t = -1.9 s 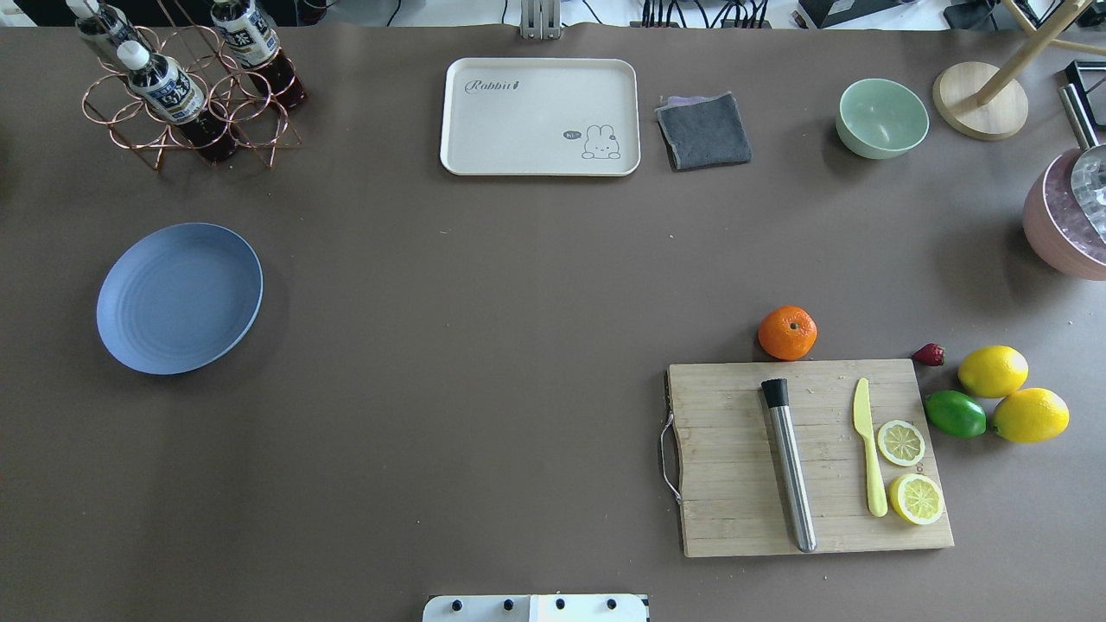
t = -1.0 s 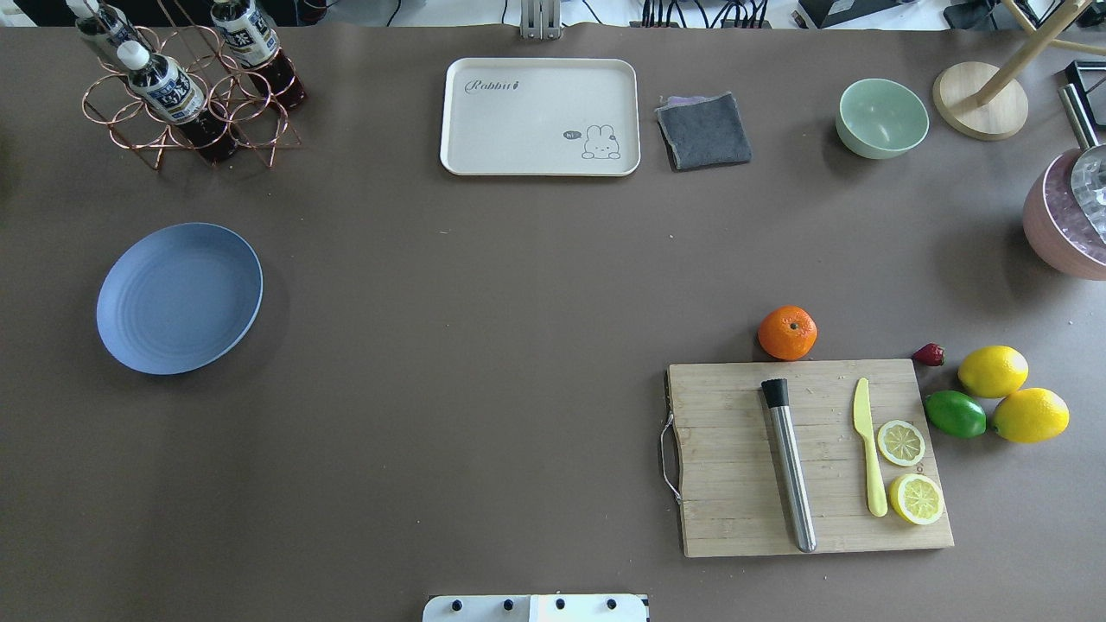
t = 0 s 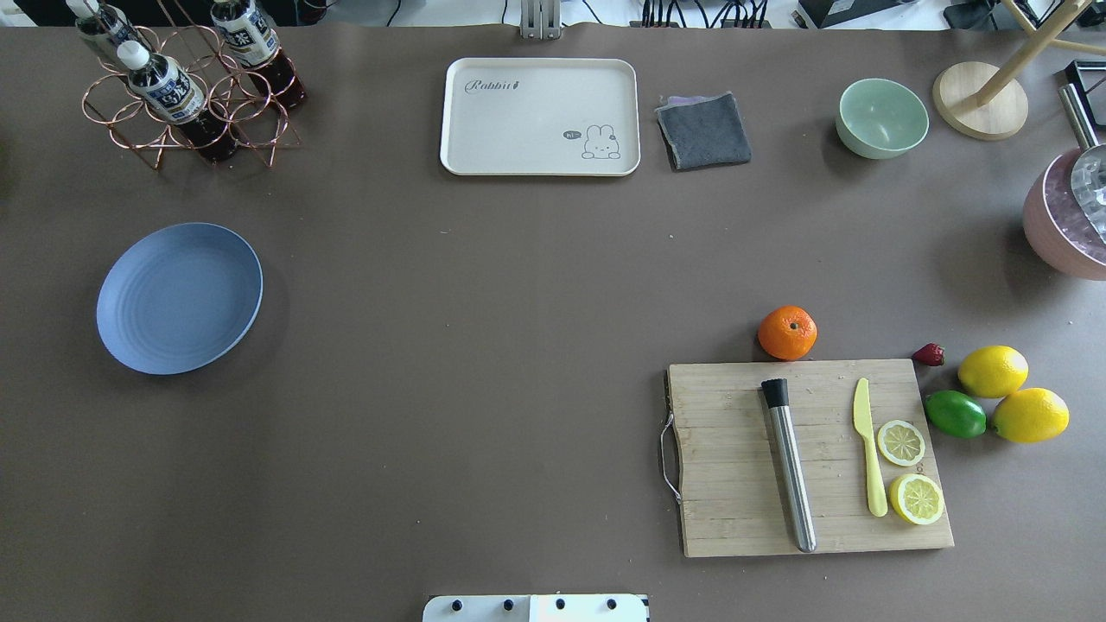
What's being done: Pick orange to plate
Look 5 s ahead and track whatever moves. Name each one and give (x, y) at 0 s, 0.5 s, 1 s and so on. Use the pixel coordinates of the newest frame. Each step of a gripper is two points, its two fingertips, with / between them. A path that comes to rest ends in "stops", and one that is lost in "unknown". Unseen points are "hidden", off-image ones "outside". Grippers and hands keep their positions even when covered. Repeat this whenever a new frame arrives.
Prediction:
blue plate: (180, 297) (180, 297) (180, 297) (180, 297) (180, 297) (180, 297) (184, 297) (199, 295) (301, 279) (420, 306) (540, 393)
robot's left gripper: outside outside outside outside outside outside/(43, 314) (76, 305)/(123, 309) (118, 300)/(125, 300) (204, 277)/(206, 276) (364, 330)/(366, 329) (458, 412)/(460, 411)
robot's right gripper: outside outside outside outside outside outside outside outside (1096, 232)/outside (927, 230)/(990, 236) (814, 279)/(875, 283)

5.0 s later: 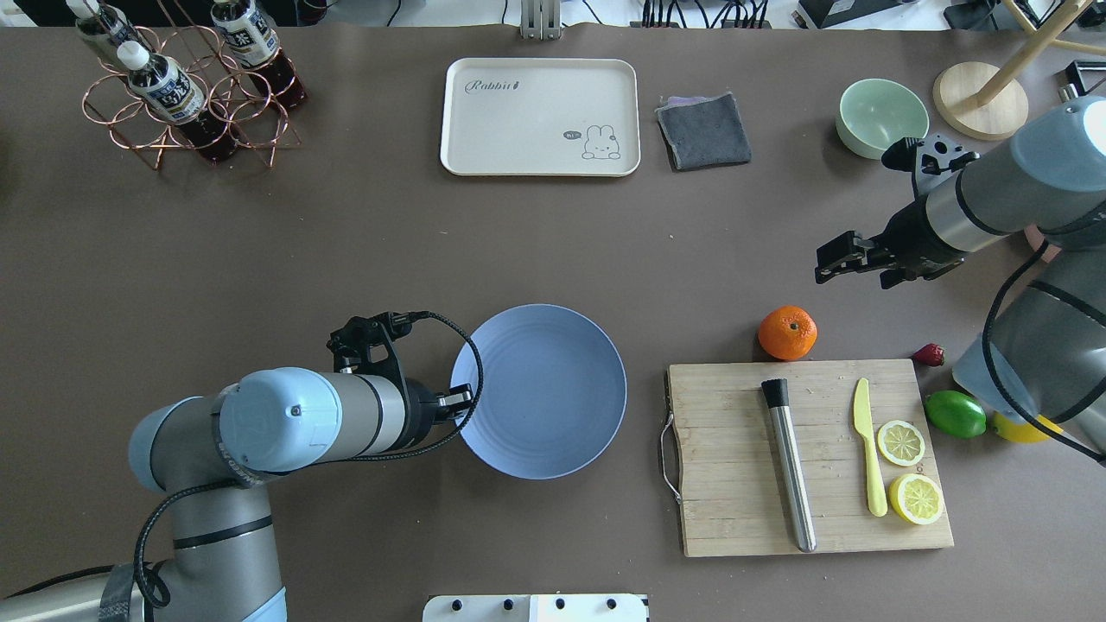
orange: (788, 332) (788, 332) (788, 332) (788, 332) (784, 331) (768, 328) (652, 340) (568, 393) (550, 408) stops
robot's left gripper: (455, 406)/(457, 405) (463, 429)/(465, 428) (461, 427)/(463, 426) (444, 430)/(477, 421) (437, 431)/(483, 417) (430, 417)/(480, 402) (337, 344)/(393, 332) (255, 310)/(315, 302) (246, 309)/(307, 301) (244, 309)/(305, 300) (232, 302)/(293, 292)
robot's right gripper: (821, 276)/(881, 280) (777, 301)/(836, 303) (758, 314)/(817, 314) (759, 323)/(818, 323) (755, 332)/(810, 332) (741, 324)/(788, 324) (615, 333)/(666, 337) (534, 389)/(586, 393) (522, 405)/(573, 408) (519, 409)/(575, 412) (549, 352)/(616, 359)

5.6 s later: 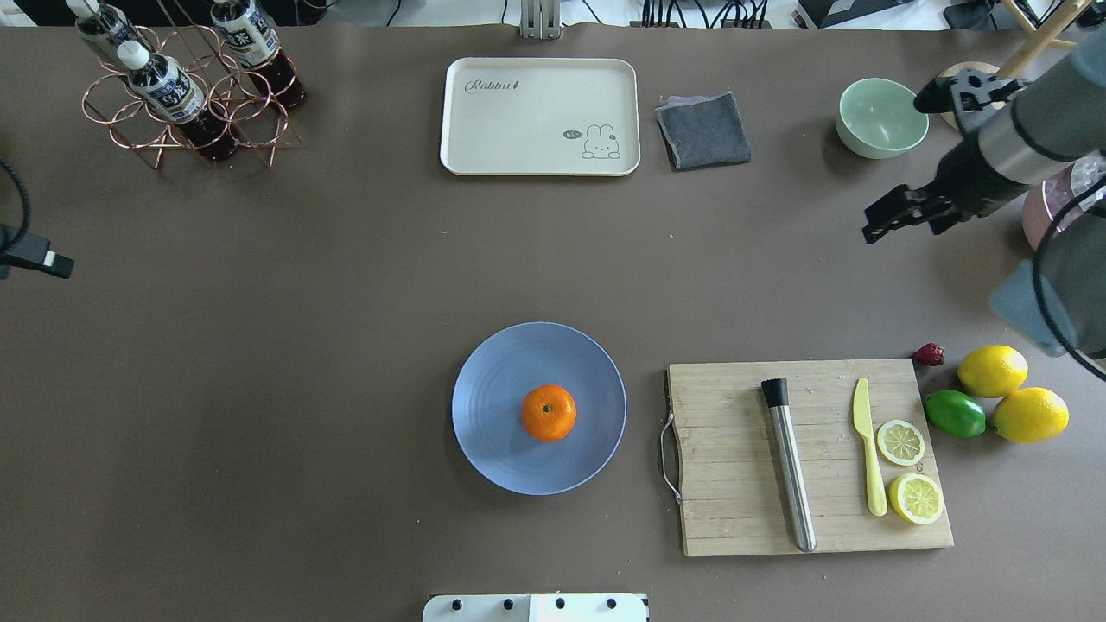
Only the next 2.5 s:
robot's left gripper: (22, 272)/(79, 271) outside outside outside outside outside
robot's right gripper: (863, 239)/(926, 230) (1097, 246)/outside outside outside outside outside

